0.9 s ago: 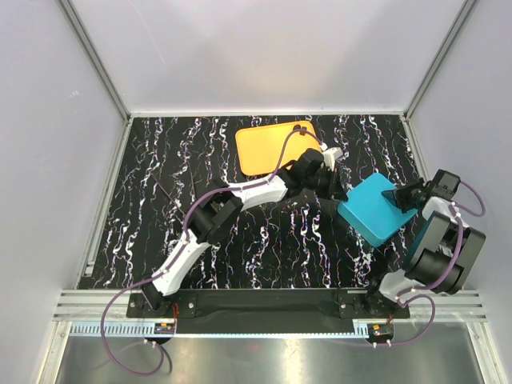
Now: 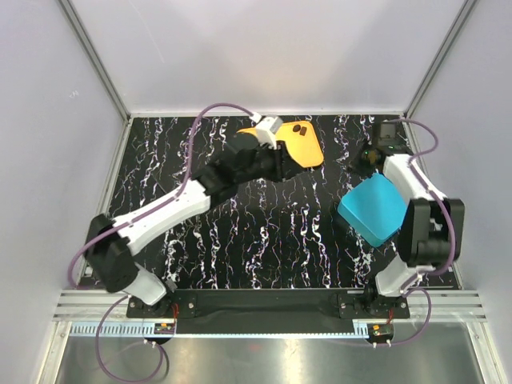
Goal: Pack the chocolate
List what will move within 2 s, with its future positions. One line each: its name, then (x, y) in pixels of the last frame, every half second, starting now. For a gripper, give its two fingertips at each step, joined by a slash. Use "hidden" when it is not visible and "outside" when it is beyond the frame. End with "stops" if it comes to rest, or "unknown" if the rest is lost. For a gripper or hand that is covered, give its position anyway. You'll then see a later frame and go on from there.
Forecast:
teal lidded box: (377, 209) (385, 217) stops
robot's left gripper: (299, 168)/(304, 170) (271, 186)/(277, 187) (254, 172)/(275, 179) (220, 160)/(248, 169) (209, 168)/(238, 177)
robot's right gripper: (350, 170)/(351, 171) (355, 194)/(357, 195) (354, 158)/(379, 172) (365, 167)/(392, 181) (363, 180)/(389, 193)

